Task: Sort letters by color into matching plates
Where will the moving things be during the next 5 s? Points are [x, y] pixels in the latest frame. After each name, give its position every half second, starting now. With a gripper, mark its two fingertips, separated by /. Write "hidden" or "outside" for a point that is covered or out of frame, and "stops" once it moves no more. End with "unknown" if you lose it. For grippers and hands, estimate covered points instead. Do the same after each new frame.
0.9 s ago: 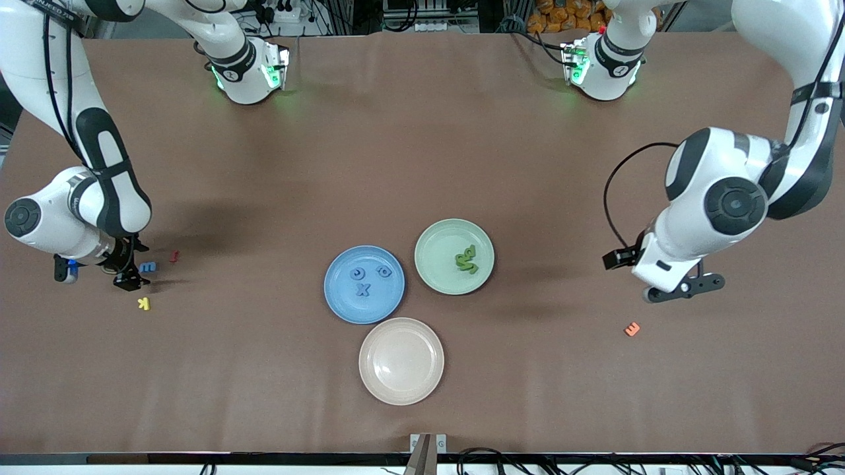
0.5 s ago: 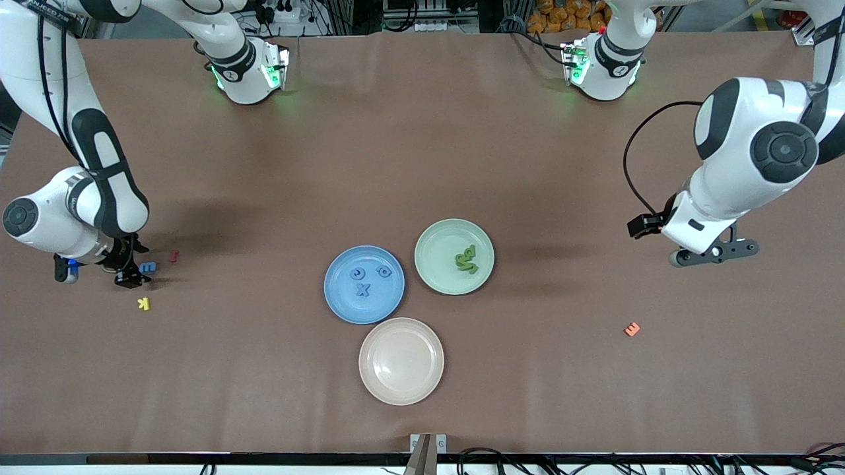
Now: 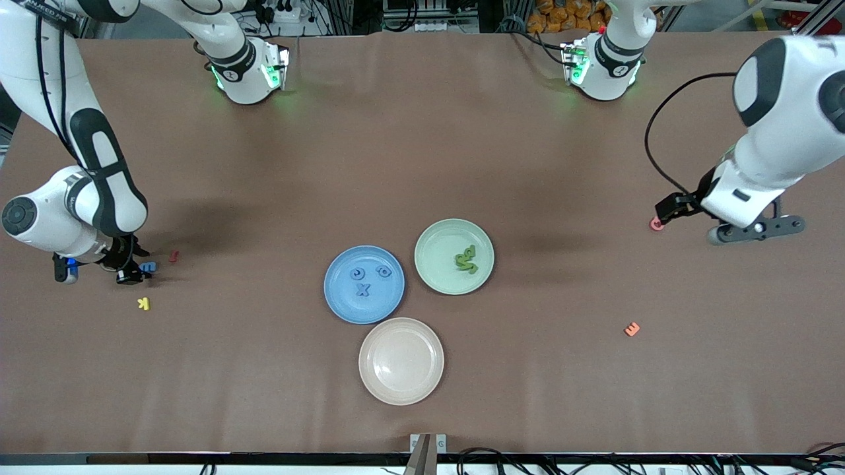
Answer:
small blue letter: [148, 267] [149, 267] [154, 268] [164, 272] [180, 285] [237, 279] [295, 274] [338, 270] hidden hidden [343, 286]
robot's left gripper: [663, 222]/[709, 215] [730, 207]/[782, 199] [719, 178]/[774, 172] [695, 178]/[747, 175] [694, 183]/[746, 180] [695, 184]/[746, 181] [703, 200]/[757, 196] stops
robot's right gripper: [146, 255]/[148, 275] [147, 259]/[149, 274] [152, 264]/[153, 272] [160, 270]/[164, 277] [175, 286]/[182, 292] [223, 295]/[233, 297] [283, 292]/[294, 290] [331, 283]/[342, 280] [346, 281]/[362, 275] [325, 296]/[360, 281] [256, 329]/[293, 311]

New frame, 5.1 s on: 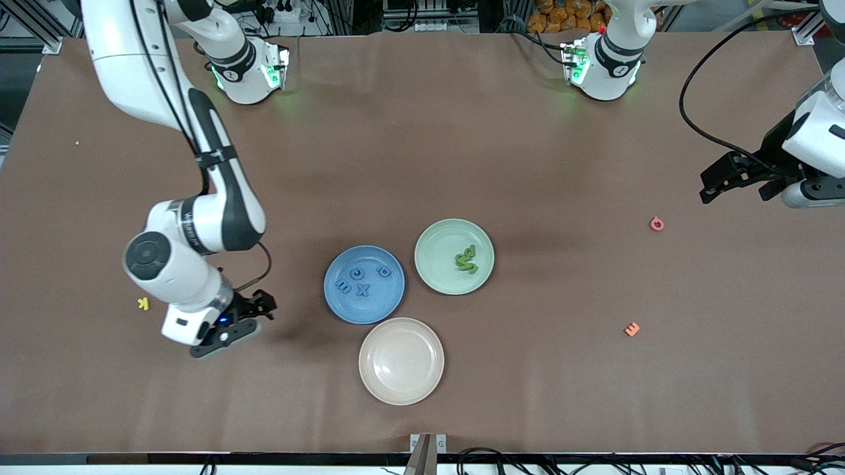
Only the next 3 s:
robot's right gripper: [234, 335]/[271, 317] [169, 327]/[209, 313] [118, 292]/[161, 278] [83, 237]/[131, 228] [63, 186]/[114, 182] [55, 175]/[106, 171] [52, 176]/[104, 173]

